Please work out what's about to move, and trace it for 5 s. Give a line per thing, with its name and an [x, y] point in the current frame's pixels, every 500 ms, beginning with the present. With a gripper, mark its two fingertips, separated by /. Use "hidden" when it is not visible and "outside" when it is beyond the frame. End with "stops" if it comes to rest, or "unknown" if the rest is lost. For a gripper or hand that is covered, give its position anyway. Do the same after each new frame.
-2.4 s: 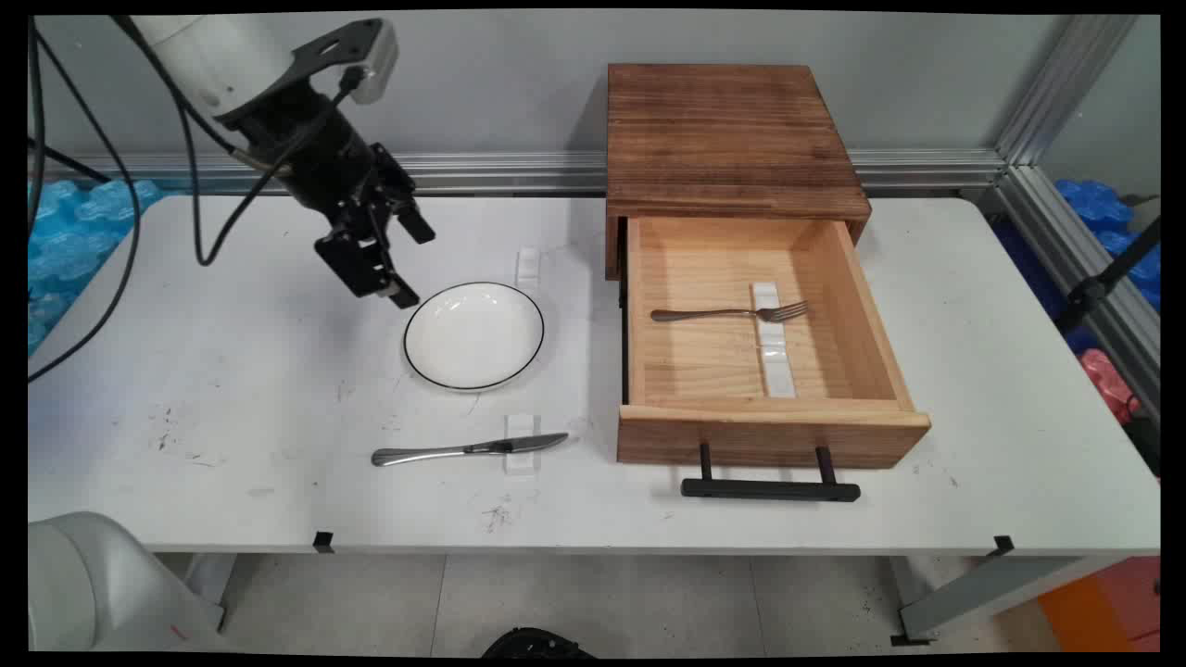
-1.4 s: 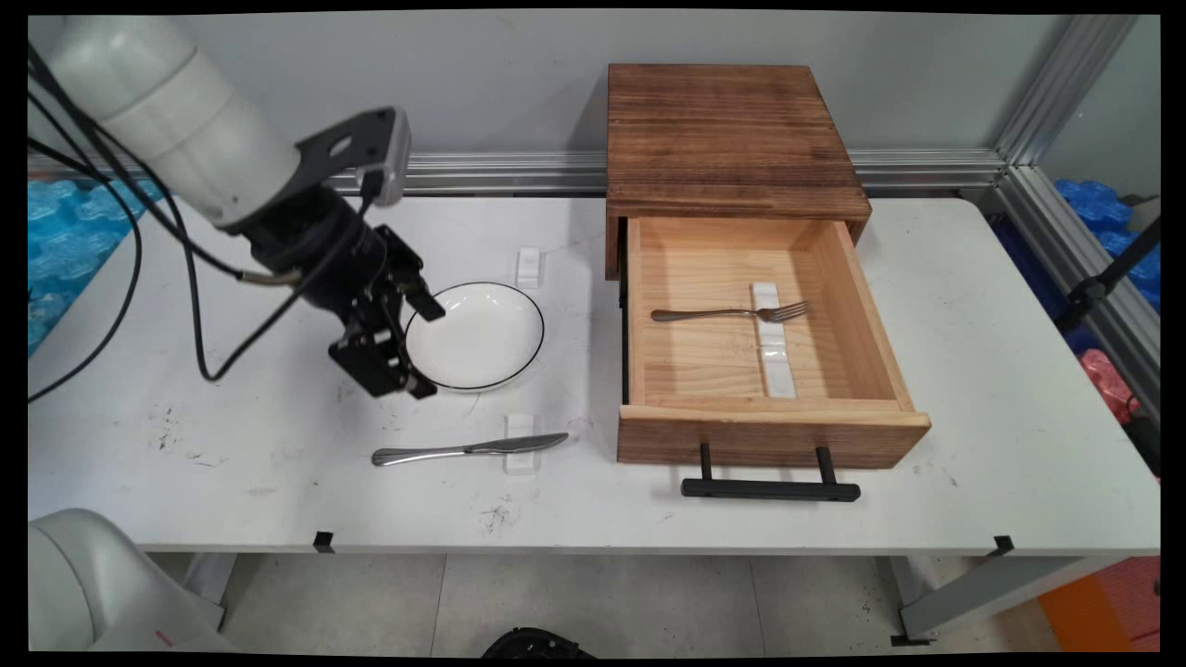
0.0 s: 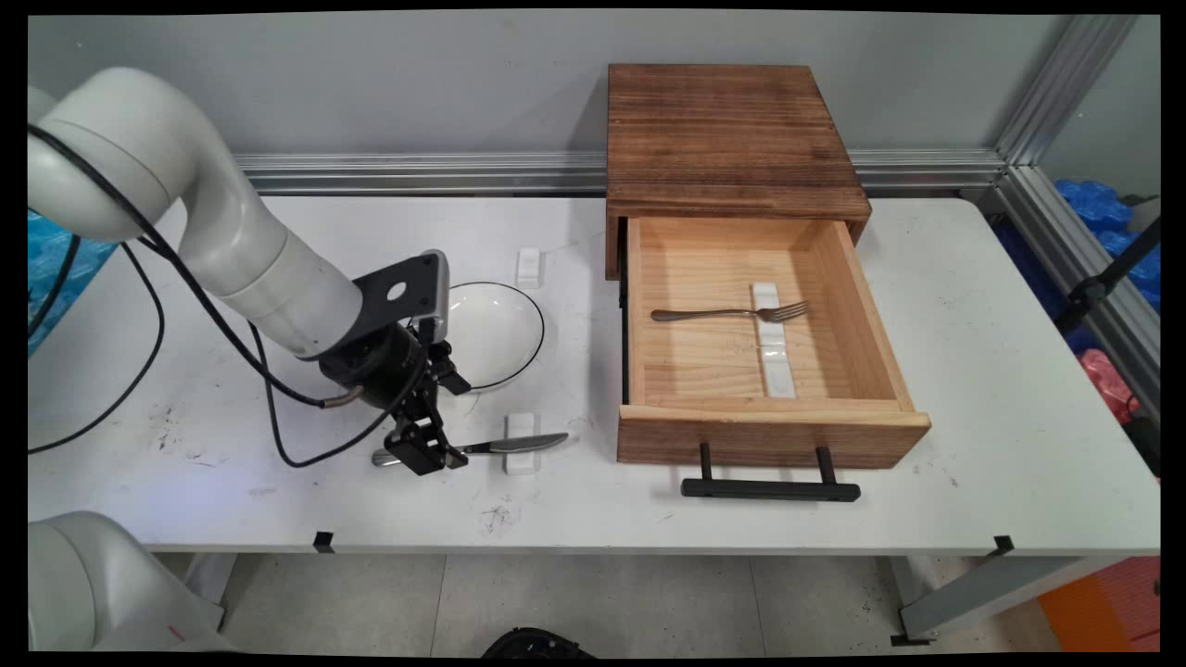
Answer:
silver table knife: [471, 448] [471, 448] [471, 448] [471, 448] [471, 448] [471, 448] [471, 450] [471, 449] [477, 429] [489, 395] [500, 361]
black robot gripper: [460, 465]/[463, 389] [462, 472]/[466, 396] [465, 478]/[469, 402] [461, 480]/[469, 406] [462, 479]/[469, 407] [467, 473]/[473, 416] [471, 461]/[474, 437] [473, 456]/[474, 443] [479, 436]/[481, 423] [490, 403]/[492, 390] [502, 371]/[504, 358]

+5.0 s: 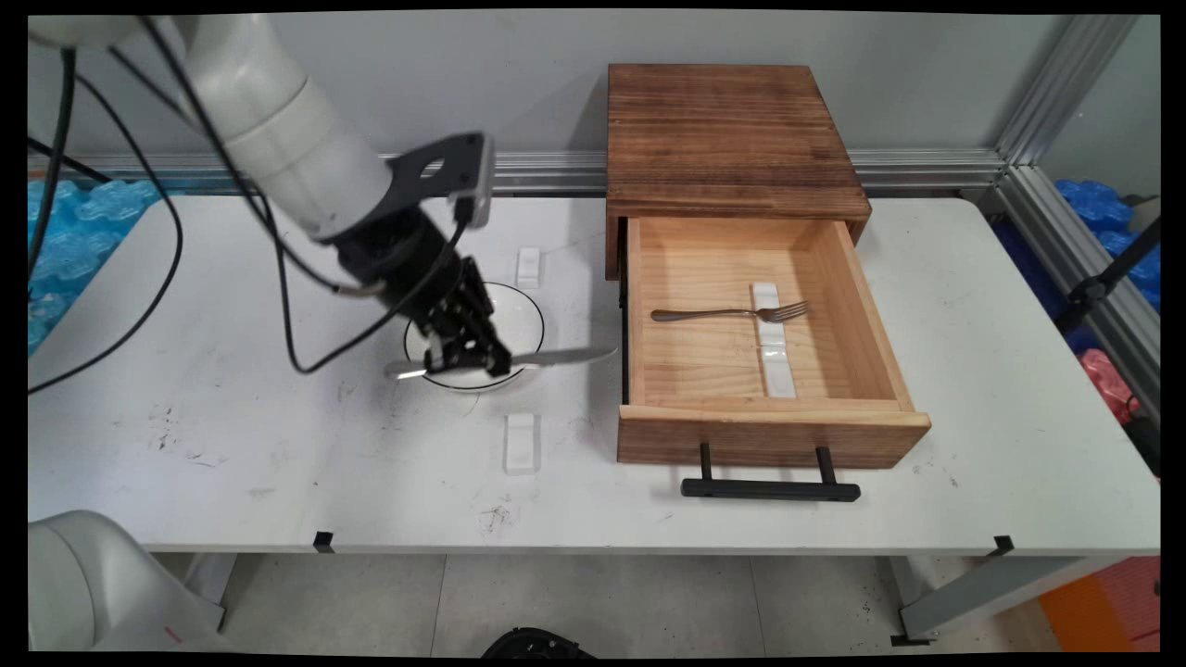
silver table knife: [500, 361] [562, 303] [642, 275] [721, 260] [769, 263] [786, 275] [775, 301] [765, 320] [760, 331] [756, 340] [756, 356]
black robot gripper: [502, 371]/[504, 358] [561, 313]/[563, 300] [639, 287]/[641, 274] [719, 275]/[720, 262] [767, 278]/[765, 263] [785, 290]/[783, 275] [773, 314]/[771, 299] [764, 332]/[762, 318] [760, 341]/[758, 328] [755, 351]/[753, 338] [752, 367]/[751, 354]

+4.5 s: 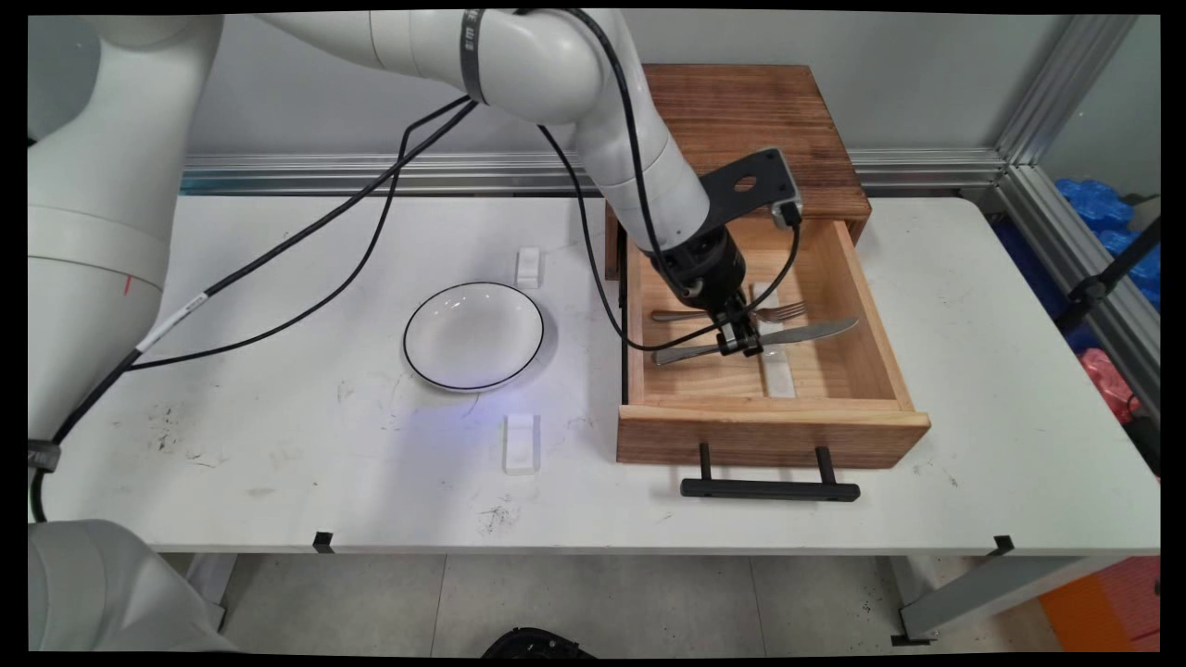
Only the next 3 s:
silver table knife: [756, 341] [756, 356] [762, 359] [761, 361] [759, 362] [755, 365] [752, 371]
black robot gripper: [754, 352]/[752, 339] [753, 367]/[751, 354] [758, 371]/[756, 358] [757, 372]/[755, 359] [756, 373]/[754, 360] stops

